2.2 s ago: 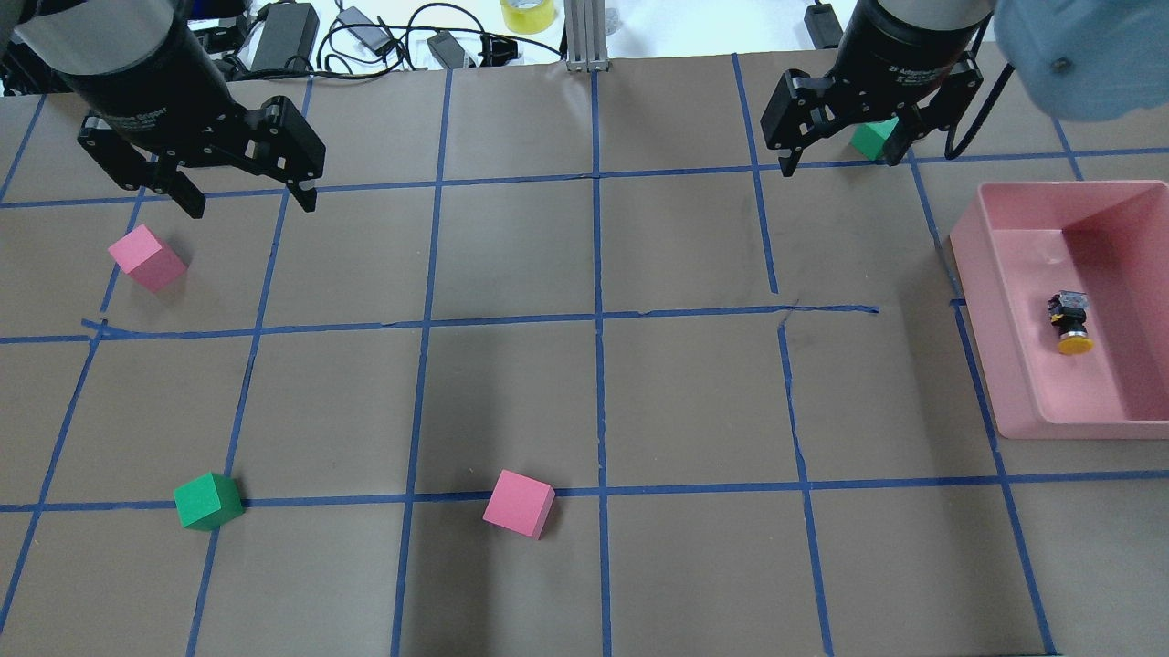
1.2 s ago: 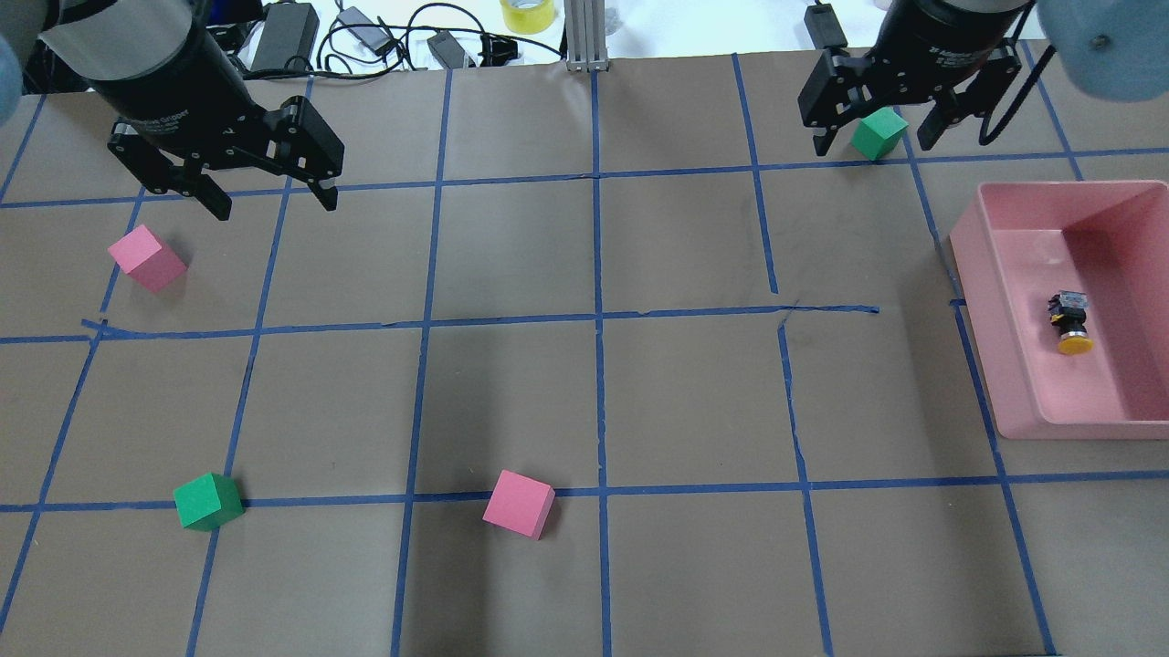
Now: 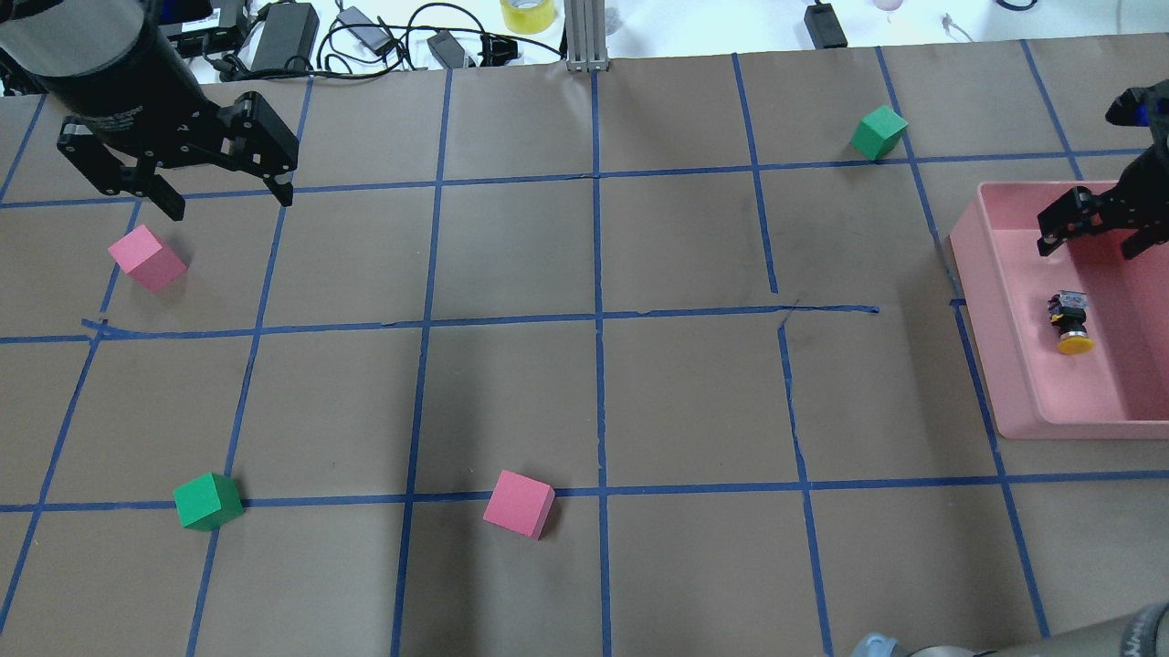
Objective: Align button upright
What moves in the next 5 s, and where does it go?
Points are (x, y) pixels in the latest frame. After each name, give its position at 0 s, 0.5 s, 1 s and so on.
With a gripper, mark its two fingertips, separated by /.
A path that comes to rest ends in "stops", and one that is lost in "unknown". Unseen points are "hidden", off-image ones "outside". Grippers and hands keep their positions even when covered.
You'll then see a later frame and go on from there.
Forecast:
robot's left gripper: (186, 214)/(286, 200) (171, 219)/(270, 203) (175, 227)/(274, 211) (194, 228)/(290, 212) (235, 239)/(333, 230) (251, 256)/(347, 246) (262, 245)/(356, 233) (256, 229)/(350, 220) stops
robot's right gripper: (1044, 246)/(1122, 250) (1053, 280)/(1127, 285) (1052, 283)/(1125, 288) (1046, 285)/(1118, 289) (1036, 292)/(1105, 293) (1035, 293)/(1103, 291) (1037, 295)/(1105, 292) (1037, 294)/(1107, 296) (1021, 284)/(1087, 290) stops

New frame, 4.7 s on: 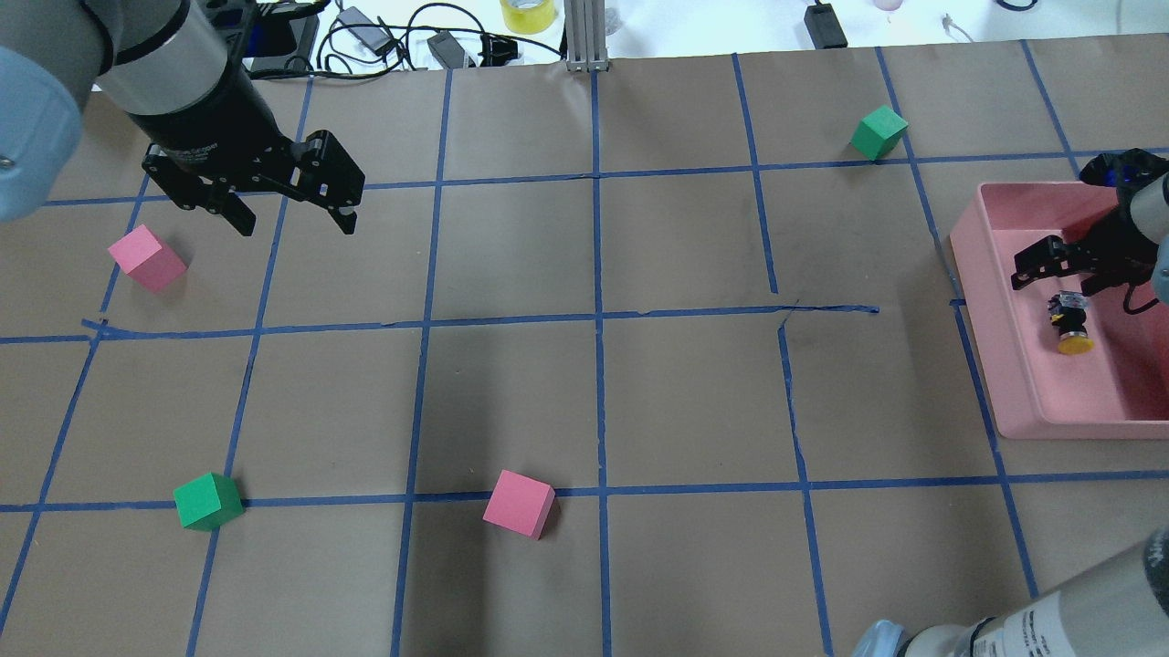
yellow-capped black push button: (1070, 321) (1070, 321) (1070, 321) (1070, 321) (1070, 321) (1067, 323) (1083, 309) (1031, 266) (944, 211) (835, 177) (643, 234)
robot's left gripper: (255, 229)/(348, 226) (254, 226)/(347, 224) (253, 225)/(344, 228) (248, 221)/(339, 229) (234, 220)/(325, 228) (219, 219)/(310, 228) stops
robot's right gripper: (1017, 282)/(1082, 289) (1020, 282)/(1086, 288) (1029, 289)/(1097, 294) (1028, 295)/(1096, 299) (1026, 301)/(1092, 305) (1034, 307)/(1089, 310) (1052, 300)/(1082, 301) (1078, 247)/(1110, 246) (995, 150)/(1029, 147) (769, 165)/(803, 164) (597, 226)/(627, 227)

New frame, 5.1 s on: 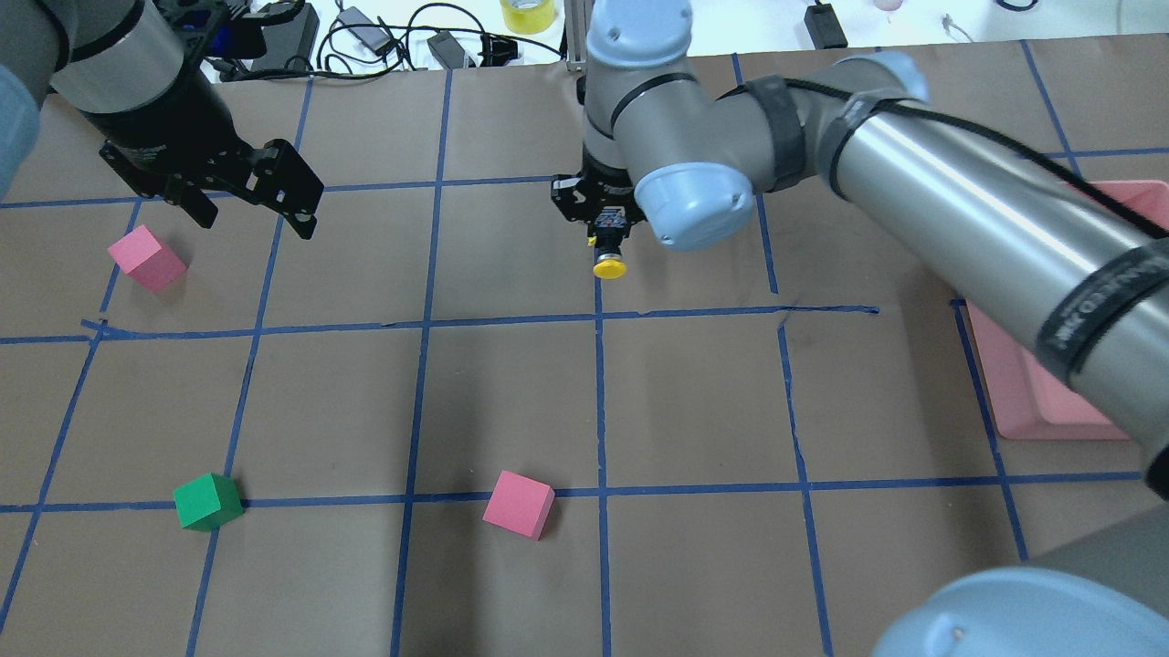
yellow-capped black push button: (608, 245) (584, 286) (581, 312) (584, 318) stops
robot's left gripper: (216, 222)/(308, 231) (217, 221)/(308, 230) (217, 222)/(308, 231) (220, 221)/(309, 234) (225, 225)/(313, 238) (222, 220)/(311, 233) (224, 212)/(312, 225) (243, 241)/(327, 253) (346, 247)/(424, 252) (459, 277)/(529, 274) (512, 295)/(578, 294)
robot's right gripper: (579, 236)/(609, 237) (557, 277)/(585, 277) (565, 299)/(592, 297) (568, 305)/(595, 304) (569, 310)/(597, 309) (554, 301)/(609, 298) (604, 253)/(679, 248) (732, 210)/(825, 202) (749, 185)/(848, 176) (759, 185)/(859, 173) (771, 191)/(869, 172)

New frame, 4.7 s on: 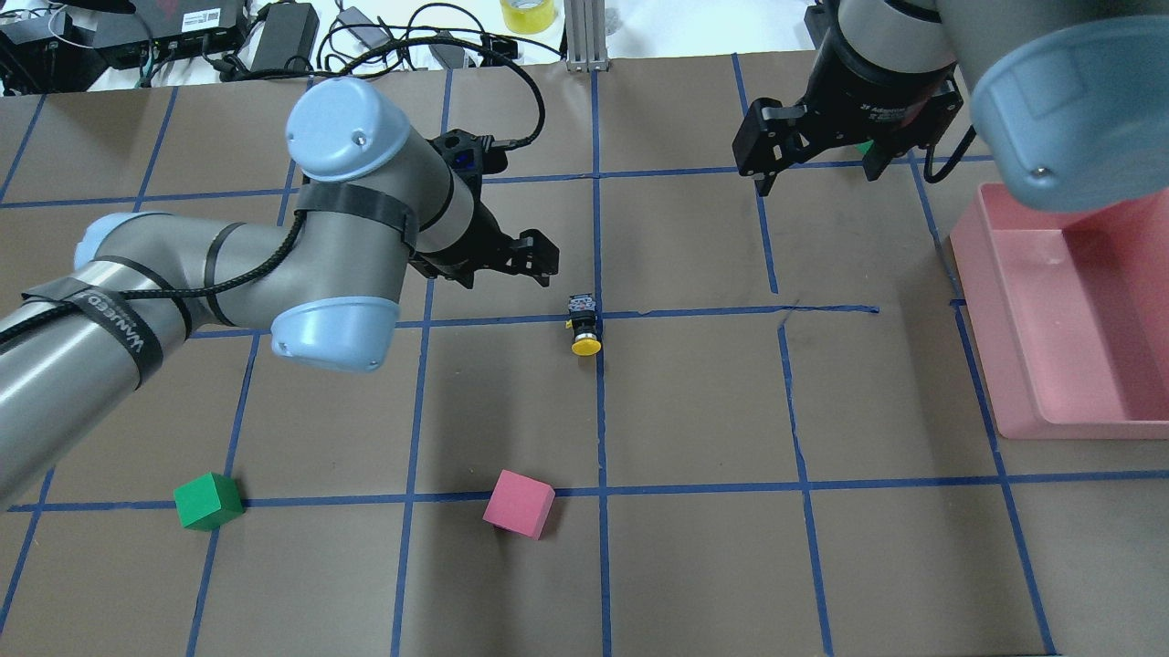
yellow-capped black push button: (584, 325) (584, 325) (584, 325) (584, 325) (584, 325) (584, 312) (588, 298) (594, 301) (605, 306) (613, 310) (611, 316)
robot's left gripper: (483, 283)/(552, 280) (522, 300)/(586, 301) (536, 317)/(597, 317) (544, 329)/(600, 329) (557, 335)/(611, 334) (577, 328)/(599, 327) (578, 310)/(599, 301) (594, 316)/(607, 296) (611, 320)/(616, 298) (622, 325)/(623, 303) (623, 327)/(624, 305)

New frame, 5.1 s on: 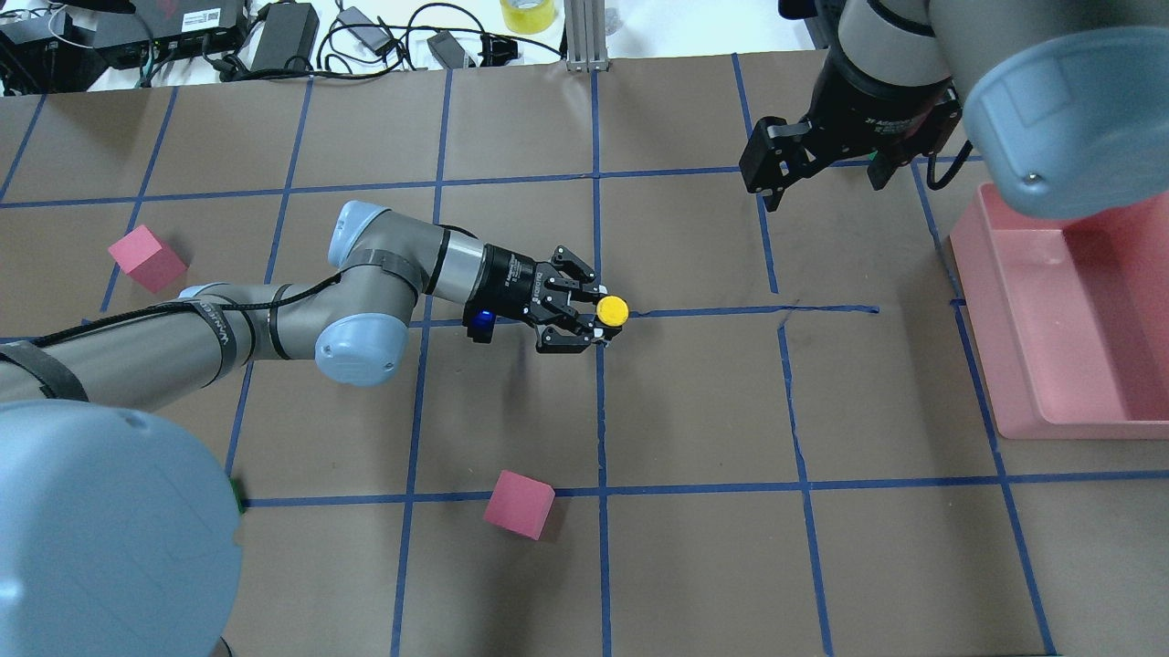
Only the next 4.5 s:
robot's left gripper: (622, 329)/(623, 307) (621, 338)/(622, 317) (622, 342)/(624, 321) (612, 358)/(615, 305) (594, 338)/(596, 284) (537, 292)/(536, 238) (425, 249)/(440, 188) (285, 221)/(337, 167) (207, 184)/(285, 149) (207, 182)/(295, 163)
robot's right gripper: (771, 201)/(869, 182) (771, 202)/(869, 183) (771, 202)/(868, 183) (770, 202)/(868, 183) (770, 202)/(868, 183) (770, 202)/(867, 183) (776, 197)/(873, 180) (793, 190)/(890, 179) stops

